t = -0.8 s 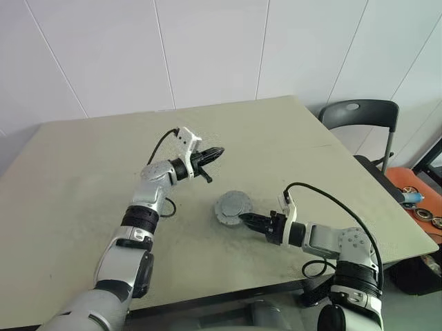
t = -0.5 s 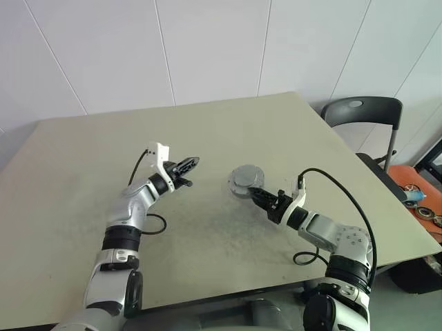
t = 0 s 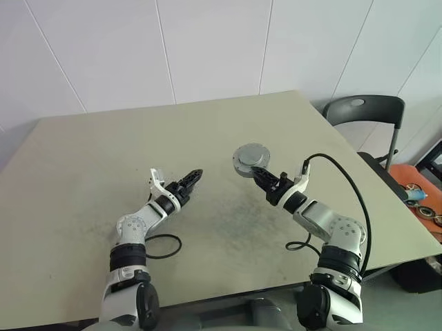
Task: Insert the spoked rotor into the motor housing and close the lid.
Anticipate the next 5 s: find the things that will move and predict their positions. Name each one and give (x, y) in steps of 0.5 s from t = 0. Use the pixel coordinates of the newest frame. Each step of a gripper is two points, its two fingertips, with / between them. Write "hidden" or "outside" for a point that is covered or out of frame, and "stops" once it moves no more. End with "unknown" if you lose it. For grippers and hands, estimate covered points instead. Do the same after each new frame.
round grey motor housing with lid: (251, 160) (247, 159) (224, 165) (220, 164) (200, 165) (170, 164) (113, 181) (96, 194) (99, 193) (106, 189) (103, 190)
left gripper: (202, 170)/(200, 174) (211, 160)/(211, 177) (227, 155)/(225, 175) (227, 155)/(224, 172) (205, 155)/(204, 170) (173, 154)/(174, 168) (116, 170)/(115, 181) (100, 176)/(102, 189) (76, 190)/(69, 211) (91, 173)/(75, 190) (173, 164)/(152, 157)
right gripper: (251, 167)/(253, 177) (247, 166)/(249, 177) (225, 173)/(228, 182) (222, 172)/(225, 181) (224, 166)/(227, 177) (227, 161)/(229, 174) (225, 160)/(227, 172) (224, 160)/(227, 173) (224, 160)/(225, 173) (228, 162)/(232, 172) (246, 167)/(260, 165)

